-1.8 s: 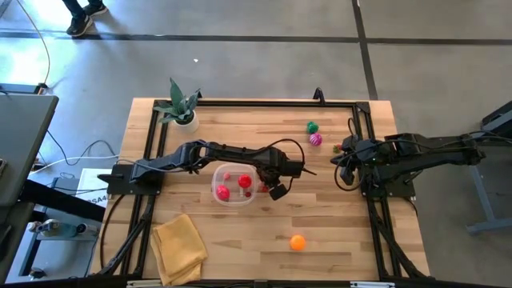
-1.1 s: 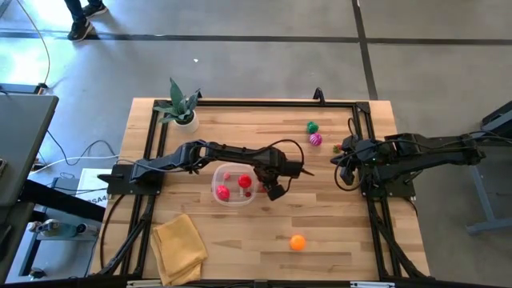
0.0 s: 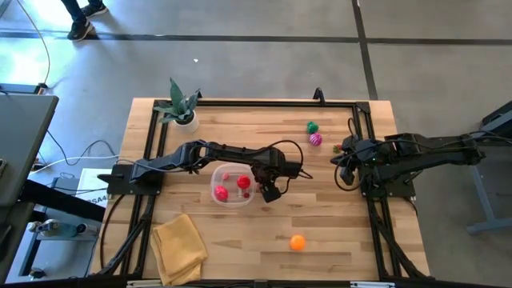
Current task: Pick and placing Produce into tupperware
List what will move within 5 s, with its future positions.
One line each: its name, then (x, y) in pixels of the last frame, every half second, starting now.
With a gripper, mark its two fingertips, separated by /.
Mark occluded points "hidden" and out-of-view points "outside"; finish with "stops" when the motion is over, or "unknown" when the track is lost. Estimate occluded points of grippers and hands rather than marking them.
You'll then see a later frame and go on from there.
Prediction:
robot's left gripper: (258, 179)/(262, 188) (258, 181)/(261, 188) (259, 180)/(262, 188) (260, 180)/(263, 187) (260, 181)/(263, 186) (261, 180)/(263, 186) (259, 172)/(262, 177) (249, 169)/(251, 175) (235, 174)/(238, 180) (230, 179)/(233, 184) (230, 181)/(233, 186)

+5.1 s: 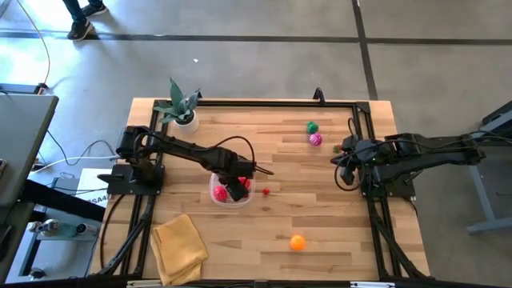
robot's left gripper: (230, 181)/(233, 186) (230, 180)/(233, 185) (230, 177)/(234, 184) (236, 173)/(240, 181) (257, 172)/(258, 181) (266, 180)/(265, 189) (268, 186)/(267, 192) (267, 186)/(267, 192) (265, 188)/(266, 193) (265, 186)/(265, 194) (270, 187)/(270, 194)

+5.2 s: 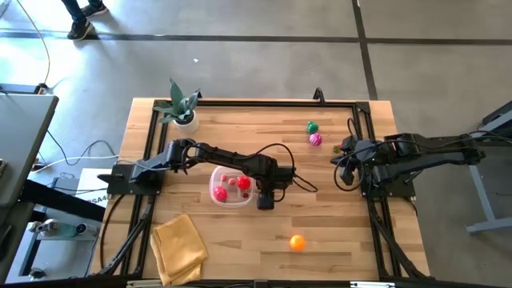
robot's left gripper: (269, 188)/(269, 196) (267, 188)/(267, 196) (259, 185)/(259, 193) (256, 182)/(257, 190) (253, 182)/(254, 190) stops

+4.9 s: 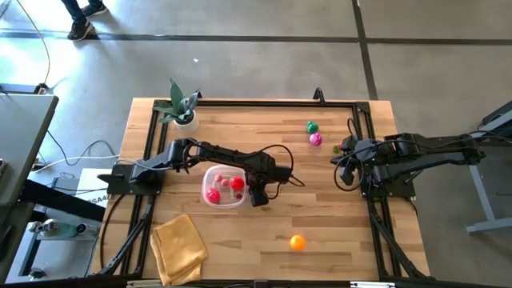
robot's left gripper: (252, 184)/(253, 190) (255, 183)/(256, 188) (251, 175)/(253, 180) (234, 176)/(237, 181) (223, 178)/(226, 182) (223, 177)/(226, 182) (223, 175)/(227, 181) (221, 173)/(225, 179) (199, 171)/(201, 174) (195, 180)/(196, 181) (209, 185)/(210, 186)

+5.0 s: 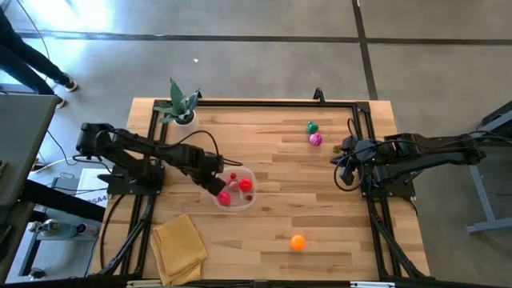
clear plastic tupperware: (234, 188) (248, 189) (255, 190) stops
pale pink toy fruit: (234, 185) (247, 186) (254, 186) stops
small red berry: (234, 176) (248, 176) (256, 177) stops
robot's left gripper: (209, 185)/(210, 186) (223, 185)/(224, 186) (230, 184)/(231, 185) (229, 165)/(229, 166) (221, 166)/(221, 168) stops
robot's right gripper: (331, 161)/(331, 161) (331, 161)/(331, 161) (331, 161)/(331, 161) (331, 161)/(331, 161) (331, 161)/(331, 161) (331, 161)/(331, 161) (331, 161)/(331, 161) (331, 161)/(331, 161) (320, 143)/(320, 143) (335, 100)/(335, 100) (328, 88)/(328, 88)

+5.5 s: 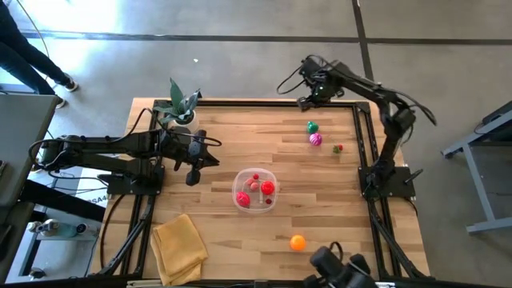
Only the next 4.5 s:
robot's right gripper: (316, 108)/(316, 107) (312, 120)/(317, 118) (307, 122)/(315, 118) (307, 128)/(317, 125) (306, 128)/(316, 126) (307, 124)/(317, 123) (307, 129)/(321, 126) (306, 134)/(320, 132) stops

